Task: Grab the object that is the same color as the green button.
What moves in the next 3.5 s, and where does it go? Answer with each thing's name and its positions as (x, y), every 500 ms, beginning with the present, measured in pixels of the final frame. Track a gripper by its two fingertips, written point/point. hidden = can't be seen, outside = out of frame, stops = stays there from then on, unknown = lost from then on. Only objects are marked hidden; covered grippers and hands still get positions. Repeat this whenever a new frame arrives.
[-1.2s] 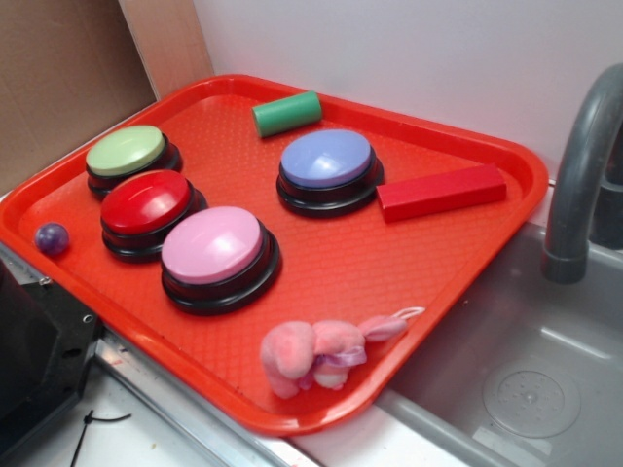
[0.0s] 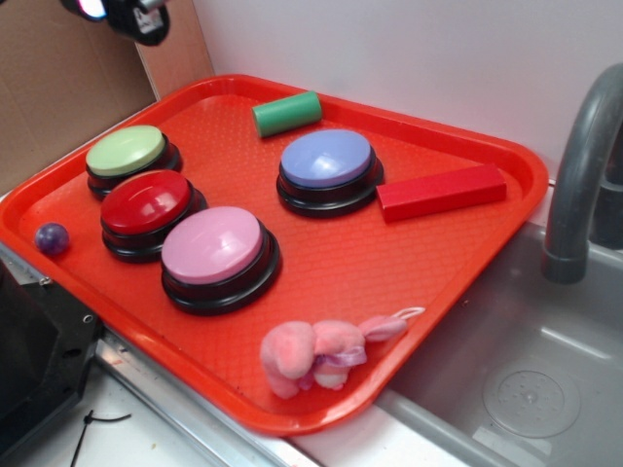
green cylinder: (287, 114) (287, 114) (287, 114) (286, 114) (286, 114) (280, 104) (247, 56) (171, 27)
robot's right gripper: (102, 19)/(150, 36) (180, 45)/(221, 65) (231, 74)/(261, 97) (252, 104)/(278, 128) (262, 118)/(282, 137) (263, 124)/(282, 142) (208, 70)/(245, 82) (131, 43)/(178, 47)

